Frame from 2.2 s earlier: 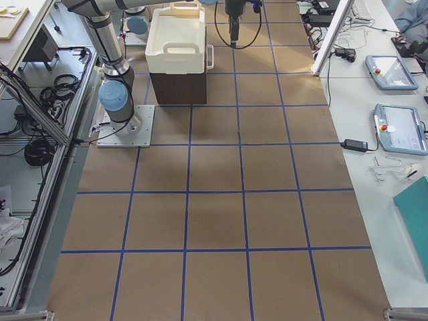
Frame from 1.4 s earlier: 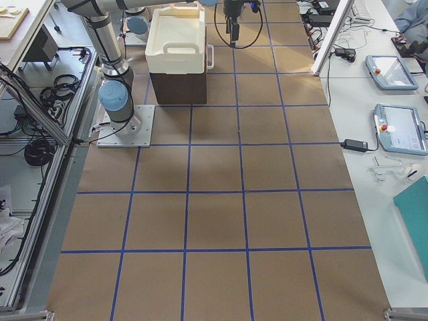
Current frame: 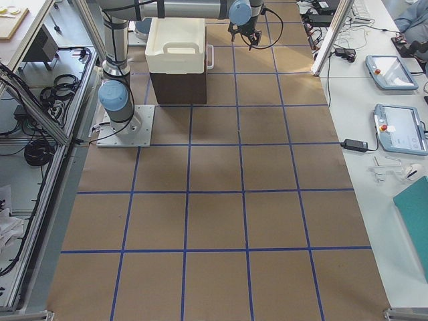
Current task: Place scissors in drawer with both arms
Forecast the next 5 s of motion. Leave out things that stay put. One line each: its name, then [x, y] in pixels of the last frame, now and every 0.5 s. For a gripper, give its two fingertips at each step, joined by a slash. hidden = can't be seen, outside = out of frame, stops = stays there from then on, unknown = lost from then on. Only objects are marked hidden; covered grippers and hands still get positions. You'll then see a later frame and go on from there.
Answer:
robot's left gripper: outside outside outside outside/[232, 1] [244, 6]/[232, 7] [244, 11]/[234, 12] [244, 13]/[234, 14] [242, 14]/[236, 14] [242, 12]/[238, 12] [245, 6]/[240, 6] outside
robot's right gripper: [233, 44]/[249, 51] [223, 45]/[239, 52] [217, 48]/[233, 52] [212, 55]/[228, 58] [211, 56]/[226, 59] [210, 58]/[225, 61] [209, 59]/[225, 62] [209, 60]/[225, 64] [212, 60]/[227, 62] [214, 59]/[229, 61] [218, 58]/[234, 60]

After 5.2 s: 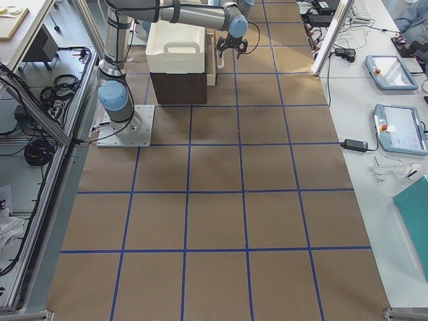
wooden drawer with white handle: [198, 60] [202, 60] [203, 60] [204, 60] [205, 60] [211, 60] [215, 60] [217, 60] stops
robot's right gripper: [222, 57]/[237, 59] [226, 58]/[241, 59] [225, 58]/[241, 59] [226, 59]/[242, 60] [229, 58]/[245, 59] [233, 57]/[248, 58] [237, 58]/[253, 59] [240, 59]/[256, 60] stops

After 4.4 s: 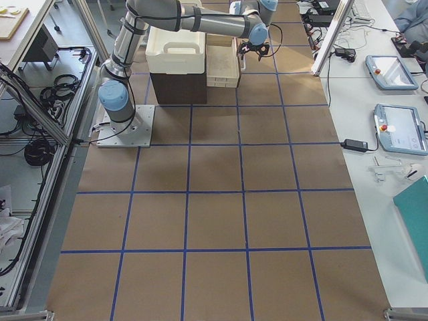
orange and grey scissors: hidden hidden hidden hidden hidden hidden hidden hidden [232, 29] [229, 33] [225, 38]
robot's left gripper: outside [245, 0]/[240, 0] [245, 0]/[240, 0] [245, 1]/[240, 1] [246, 1]/[240, 1] [249, 4]/[243, 4] [251, 11]/[245, 11] [246, 20]/[240, 20] [238, 31]/[232, 31] [231, 40]/[225, 40] [225, 46]/[218, 46]
robot's right gripper: [242, 60]/[258, 61] [243, 60]/[258, 61] [243, 60]/[258, 61] [243, 57]/[259, 58] [241, 41]/[259, 44] [241, 33]/[259, 40] [240, 27]/[254, 37] [235, 22]/[244, 34] [228, 22]/[235, 34] [227, 25]/[233, 37] [226, 25]/[231, 37]

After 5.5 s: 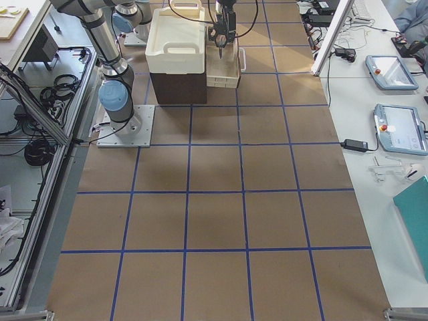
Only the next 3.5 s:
orange and grey scissors: [221, 44] [220, 50] [220, 54] stops
robot's left gripper: [223, 49]/[217, 48] [223, 50]/[217, 50] [228, 48]/[214, 48] [234, 32]/[218, 35] [238, 9]/[229, 16] outside outside outside
robot's right gripper: [226, 24]/[231, 37] [226, 24]/[231, 37] [226, 24]/[231, 37] [228, 25]/[232, 38] [226, 30]/[230, 43] stops

